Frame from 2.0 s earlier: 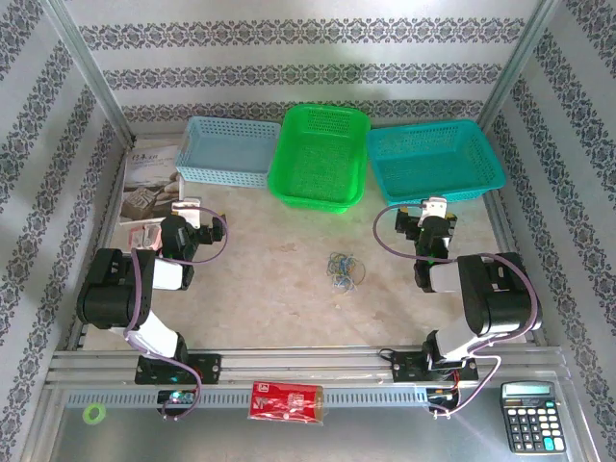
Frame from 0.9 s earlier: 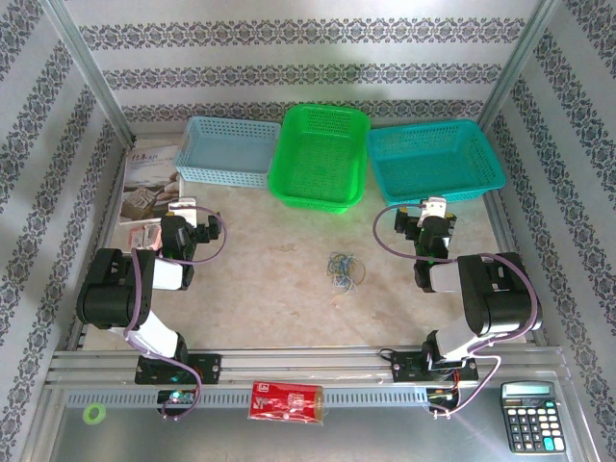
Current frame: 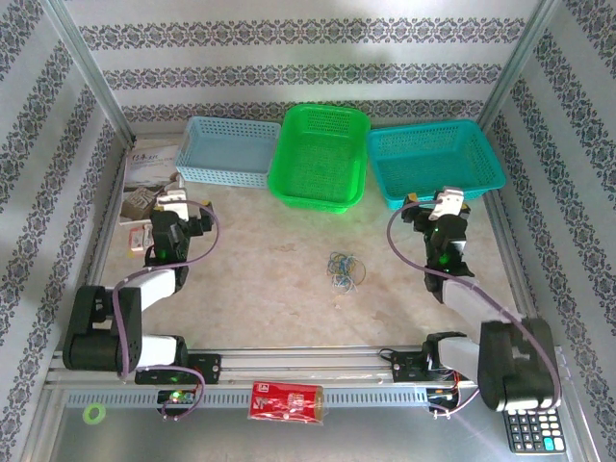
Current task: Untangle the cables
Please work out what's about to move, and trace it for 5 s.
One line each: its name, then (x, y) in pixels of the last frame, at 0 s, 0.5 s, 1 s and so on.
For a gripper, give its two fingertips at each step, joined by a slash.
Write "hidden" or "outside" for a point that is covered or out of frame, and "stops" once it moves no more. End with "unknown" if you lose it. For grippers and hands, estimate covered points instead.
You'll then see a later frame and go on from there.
white cable: (343, 275) (343, 275) (343, 275) (341, 275) (330, 274) (312, 267) (312, 267) (311, 266) (310, 265) (310, 265) (292, 264)
yellow cable: (341, 279) (341, 279) (341, 279) (340, 279) (331, 276) (308, 263) (308, 263) (308, 262) (306, 261) (306, 261) (289, 269)
yellow cable: (343, 271) (343, 271) (343, 271) (341, 271) (329, 269) (307, 259) (307, 259) (307, 259) (307, 259) (307, 259) (289, 268)
tangle of thin coloured cables: (345, 272) (345, 272) (345, 272) (343, 272) (330, 270) (308, 262) (308, 262) (308, 262) (307, 261) (307, 261) (291, 265)
robot's left gripper: (169, 205)/(203, 202) (157, 185)/(192, 177) (202, 210)/(229, 205) (245, 239)/(274, 237) (245, 238)/(275, 235) (244, 239)/(273, 236) (249, 239)/(277, 235) (254, 241)/(281, 237) stops
robot's right gripper: (415, 195)/(451, 201) (408, 183)/(429, 194) (358, 233)/(377, 242) (340, 262)/(364, 270) (307, 246)/(326, 257) (311, 237)/(329, 244) (330, 263)/(339, 264) (308, 272)/(319, 272) (305, 273)/(315, 273) (307, 272)/(307, 272) (300, 234)/(300, 234)

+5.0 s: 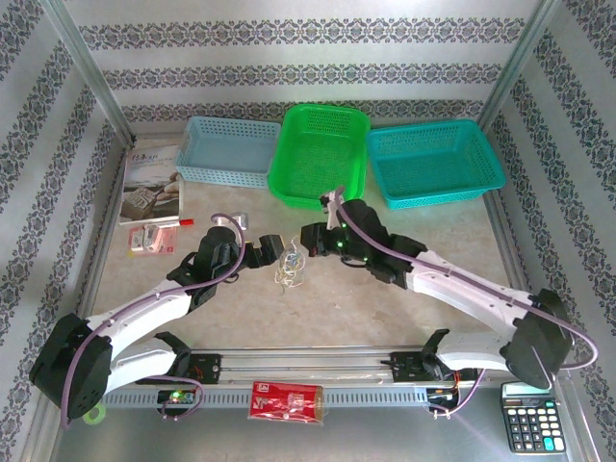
white cable: (292, 264) (314, 249) (312, 250) (311, 249) (309, 233) (307, 217) (309, 201) (317, 189) (326, 180) (322, 199) (311, 201)
yellow cable: (289, 269) (316, 252) (316, 257) (307, 272) stops
yellow cable: (289, 268) (315, 250) (315, 254) (306, 269) (303, 269) stops
tangle of thin coloured cables: (291, 265) (316, 248) (314, 252) (306, 267) (303, 266) (300, 266) (298, 265) (297, 263) (296, 262) (300, 266) (299, 267)
robot's left gripper: (255, 244)/(281, 241) (254, 243)/(281, 241) (268, 247)/(293, 255) (281, 243)/(306, 257) (291, 239)/(313, 251) (295, 250)/(307, 256) (291, 257)/(303, 262) (290, 259)/(301, 264) (286, 258)/(303, 266) (273, 244)/(297, 257) (285, 241)/(308, 259)
robot's right gripper: (300, 233)/(300, 233) (315, 234)/(315, 234) (315, 234)/(315, 234) (310, 229)/(311, 229) (305, 230)/(305, 230) (304, 190)/(305, 190) (331, 144)/(331, 144) (365, 77)/(365, 77) (368, 93)/(368, 93) (342, 131)/(342, 132) (323, 132)/(323, 132)

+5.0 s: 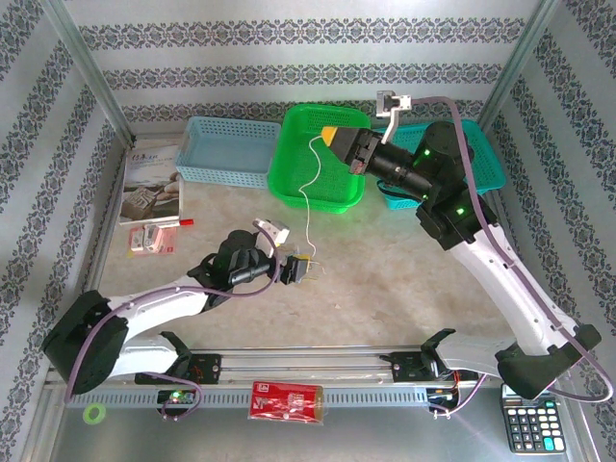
white cable: (311, 201) (314, 184) (337, 146) (334, 141) (343, 141) (324, 145) (316, 157) (323, 177) stops
robot's left gripper: (285, 241)/(308, 258) (299, 245)/(318, 260) (299, 260)/(309, 266) (298, 261)/(308, 267) (294, 242)/(314, 254) (273, 233)/(299, 244) (245, 228)/(276, 234) (248, 235)/(279, 239) (252, 244)/(282, 247) (258, 251)/(287, 254) (258, 251)/(287, 253)
robot's right gripper: (323, 132)/(324, 132) (311, 126)/(311, 126) (356, 61)/(356, 61) (370, 45)/(370, 45) (352, 45)/(353, 45) (340, 42)/(340, 42) (319, 103)/(329, 107) (323, 113)/(337, 116) (316, 212)/(330, 211) (322, 269)/(337, 268) (309, 269)/(325, 265)

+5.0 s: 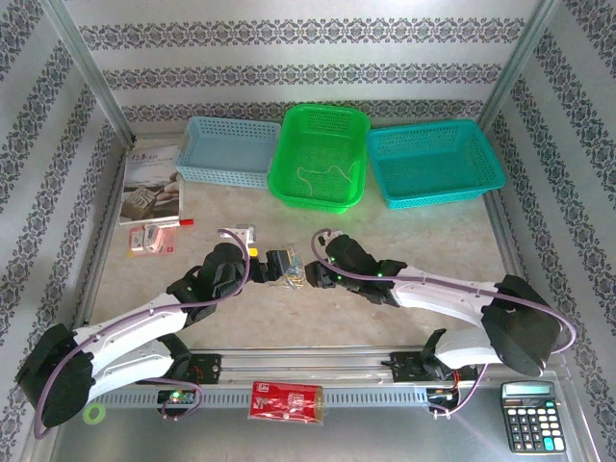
yellow cable: (295, 275) (295, 275) (296, 275) (295, 275) (295, 275) (297, 274) (298, 272) (297, 264) (291, 245) (285, 227) (294, 203)
robot's left gripper: (258, 251)/(287, 253) (258, 251)/(287, 253) (258, 251)/(287, 253) (258, 251)/(287, 253) (258, 251)/(287, 253) (259, 250)/(287, 252) (261, 250)/(289, 255) (278, 251)/(304, 263) (290, 256)/(305, 264) (291, 264)/(299, 269) (285, 256)/(300, 265)
robot's right gripper: (309, 269)/(325, 265) (317, 272)/(326, 268) (324, 270)/(324, 270) (315, 265)/(328, 261) (314, 271)/(330, 266) (318, 273)/(326, 270) (323, 259)/(324, 259) (311, 246)/(311, 246) (302, 234)/(302, 234) (309, 191)/(310, 191) (317, 170)/(317, 170)

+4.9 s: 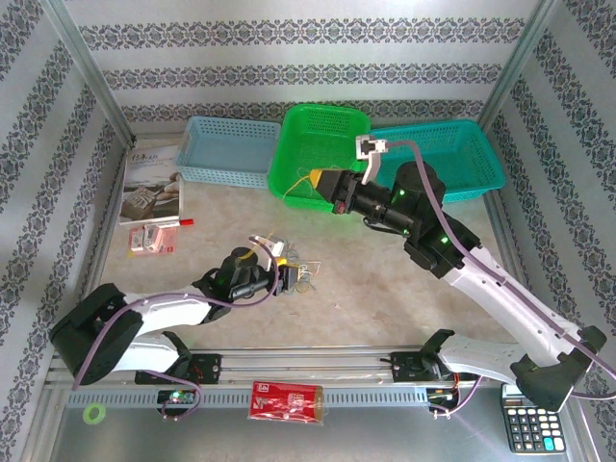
yellow cable: (280, 212) (350, 170) (399, 147) (412, 164) (417, 184) stops
robot's left gripper: (286, 262)/(299, 269) (273, 245)/(298, 257) (262, 247)/(289, 255) (261, 245)/(289, 252) (264, 248)/(292, 255) (259, 252)/(287, 255) (259, 261)/(288, 264) (261, 264)/(291, 267) (261, 265)/(290, 268) (259, 270)/(288, 273) (258, 271)/(288, 274)
robot's right gripper: (312, 174)/(313, 174) (371, 138)/(372, 139) (457, 121)/(458, 121) (434, 124)/(446, 133) (406, 129)/(418, 138) (328, 223)/(343, 223) (327, 271)/(341, 272) (319, 275)/(331, 277) (315, 279)/(325, 281) (314, 279)/(319, 280) (317, 270)/(318, 270)

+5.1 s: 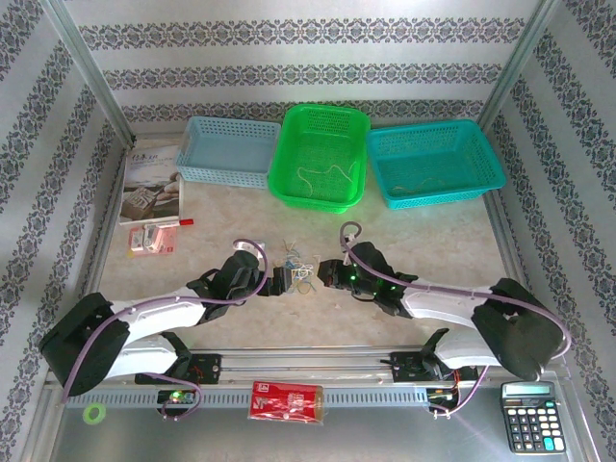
yellow cable: (302, 269) (300, 261) (298, 254) (292, 234) (286, 205) (336, 163) (403, 151) (431, 170) (435, 180) hidden (435, 182)
robot's left gripper: (258, 270)/(288, 273) (260, 255)/(289, 263) (283, 251)/(307, 262) (295, 256)/(308, 262) (295, 264)/(304, 267) (293, 256)/(308, 263) (287, 237)/(313, 247) (293, 228)/(320, 236) (294, 233)/(321, 241) (286, 235)/(313, 238) (273, 239)/(301, 239)
robot's right gripper: (317, 269)/(318, 269) (310, 253)/(311, 253) (305, 250)/(305, 250) (298, 226)/(298, 226) (296, 194)/(296, 194) (351, 156)/(351, 156) (430, 131)/(430, 131) (447, 134)/(448, 135) (432, 122)/(444, 132) (372, 173)/(386, 178) (326, 245)/(341, 246)

